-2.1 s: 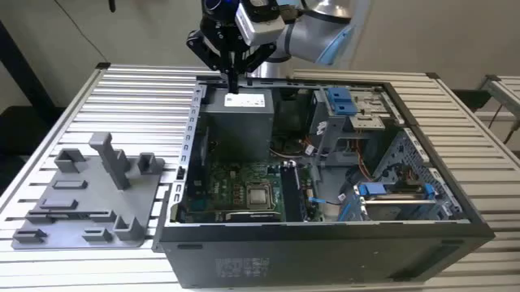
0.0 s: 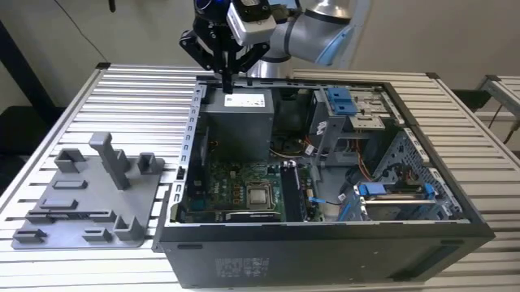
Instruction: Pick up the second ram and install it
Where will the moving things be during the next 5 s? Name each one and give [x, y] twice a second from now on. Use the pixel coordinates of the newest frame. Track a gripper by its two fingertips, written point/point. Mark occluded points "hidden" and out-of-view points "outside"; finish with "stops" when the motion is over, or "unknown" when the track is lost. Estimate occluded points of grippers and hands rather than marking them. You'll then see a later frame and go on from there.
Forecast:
gripper: [228, 90]/[228, 90] [224, 90]/[223, 90] [218, 90]/[218, 90] [211, 90]/[211, 90] [204, 90]/[204, 90] [200, 92]/[200, 92] [192, 92]/[192, 92] [183, 93]/[183, 93] [173, 93]/[173, 93] [164, 93]/[163, 93] [155, 93]/[154, 93]

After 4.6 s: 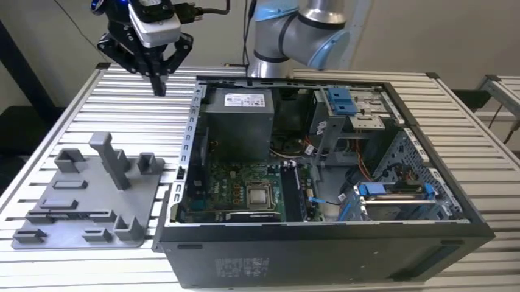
gripper: [162, 93]/[161, 93] [153, 93]/[153, 93] [146, 94]/[145, 94] [140, 94]/[139, 94] [132, 94]/[132, 94] [120, 94]/[120, 94] [111, 95]/[110, 95] [103, 95]/[103, 95] [97, 96]/[97, 96] [89, 96]/[88, 96] [79, 96]/[79, 96]

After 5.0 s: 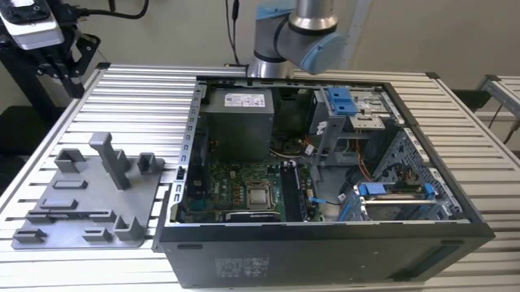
gripper: [79, 96]/[79, 96] [68, 96]/[68, 97] [63, 97]/[62, 97] [62, 97]/[61, 97] [60, 99]/[60, 99] [57, 105]/[56, 105] [52, 113]/[51, 113] [47, 122]/[46, 122] [43, 128]/[42, 128] [40, 133]/[39, 133] [37, 136]/[37, 136]

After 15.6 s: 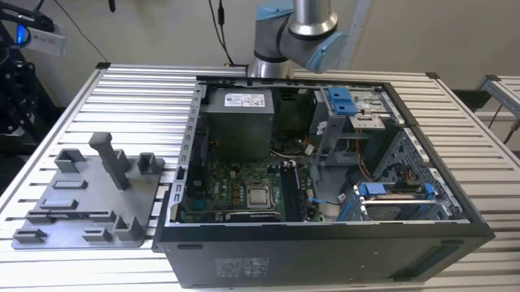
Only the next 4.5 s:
gripper: [33, 144]/[33, 144] [33, 144]/[33, 144] [34, 143]/[33, 144] [37, 138]/[29, 150] [39, 135]/[27, 152] [39, 135]/[27, 152] [40, 136]/[28, 153] [43, 139]/[31, 156] [45, 142]/[33, 159] [45, 144]/[34, 161]

